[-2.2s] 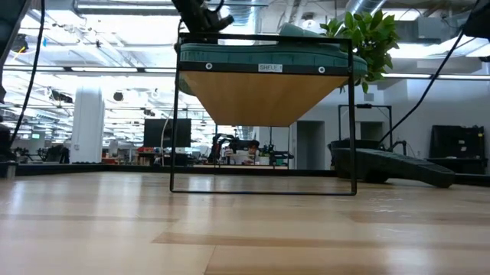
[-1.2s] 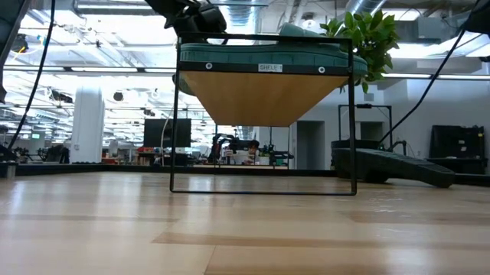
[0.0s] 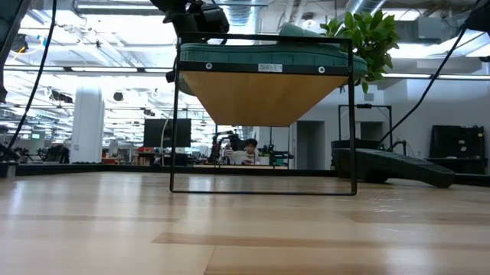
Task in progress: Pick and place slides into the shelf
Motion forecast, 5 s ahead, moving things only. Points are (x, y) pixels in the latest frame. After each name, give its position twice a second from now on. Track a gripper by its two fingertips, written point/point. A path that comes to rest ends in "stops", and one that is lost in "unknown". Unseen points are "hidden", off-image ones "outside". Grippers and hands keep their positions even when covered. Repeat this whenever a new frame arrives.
robot's left gripper: (210, 101)/(211, 100) (207, 100)/(212, 99) (202, 97)/(208, 99) (207, 67)/(208, 69) (219, 60)/(219, 60) (229, 65)/(229, 65) (224, 48)/(224, 48) outside outside outside outside
robot's right gripper: outside/(471, 25) outside/(471, 25) outside/(471, 25) outside/(451, 34) (466, 22)/(431, 51) (471, 25)/(433, 53) outside/(450, 51) outside/(445, 52) outside outside outside

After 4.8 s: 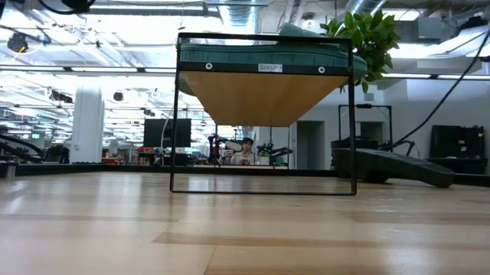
robot's left gripper: outside outside (103, 3)/(103, 3) (106, 23)/(106, 23) (108, 19)/(108, 19) (103, 11)/(103, 11) outside outside (110, 4)/(110, 4) stops
robot's right gripper: outside outside outside outside outside (379, 3)/(382, 2) outside outside (378, 81)/(378, 81) (399, 108)/(399, 108) (412, 103)/(413, 102)

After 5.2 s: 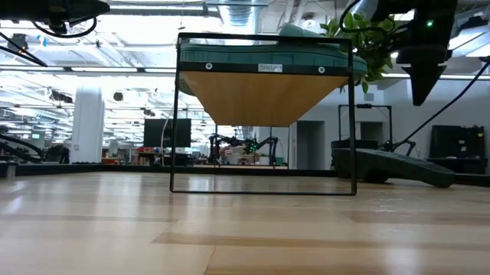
black slide sandal: (393, 166) (393, 166) (393, 166) (393, 166) (393, 166) (388, 167) (386, 168) (393, 167) (399, 166) (411, 144) (424, 123)
robot's left gripper: (111, 7)/(111, 7) (111, 7)/(111, 7) (110, 4)/(110, 4) (110, 4)/(110, 4) (110, 6)/(110, 6) (110, 6)/(110, 6) (110, 3)/(110, 3) (110, 3)/(110, 3) outside stops
robot's right gripper: (417, 103)/(419, 101) (432, 134)/(435, 130) (412, 141)/(418, 137) (406, 147)/(413, 143) (421, 171)/(425, 161) (409, 172)/(414, 163) (412, 189)/(419, 179) (414, 188)/(417, 185) (436, 172)/(438, 171) (471, 141)/(472, 140) outside

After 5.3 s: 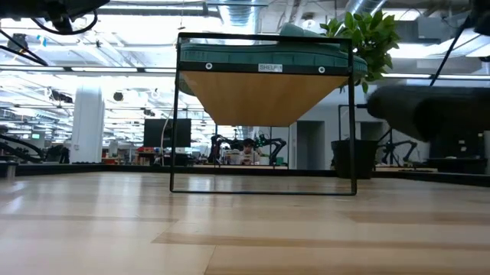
black slide sandal: (431, 110) (410, 77) (362, 47) (362, 2) hidden hidden hidden hidden hidden (404, 0) (398, 0)
robot's left gripper: outside (111, 1)/(111, 1) (111, 2)/(111, 2) (111, 4)/(111, 4) (111, 4)/(111, 4) (111, 5)/(111, 5) (111, 5)/(111, 5) (111, 6)/(111, 6) outside outside outside
robot's right gripper: outside (445, 72)/(445, 72) (389, 51)/(389, 51) outside outside outside outside outside outside outside outside

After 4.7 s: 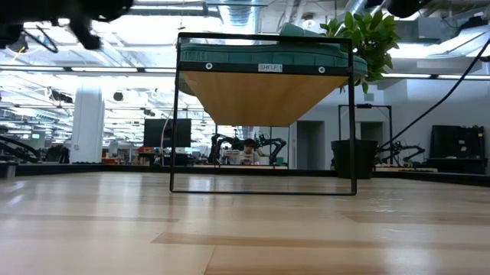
black slide sandal: (398, 0) (398, 0) (398, 0) (398, 0) (398, 0) (389, 0) (376, 0) stops

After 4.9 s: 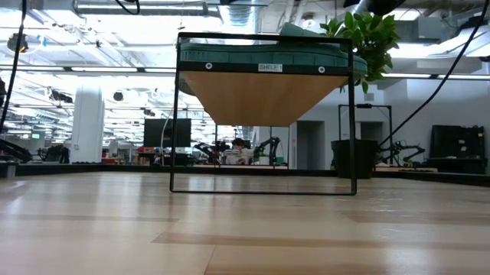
black slide sandal: (375, 0) (379, 0) hidden hidden (222, 3) (223, 19) (224, 35) (224, 41) (229, 54) (232, 63) (233, 66)
robot's left gripper: outside outside outside outside outside (188, 10)/(187, 13) (190, 23)/(188, 25) (187, 32)/(185, 35) (196, 54)/(195, 56) (200, 68)/(199, 70) (197, 74)/(195, 76)

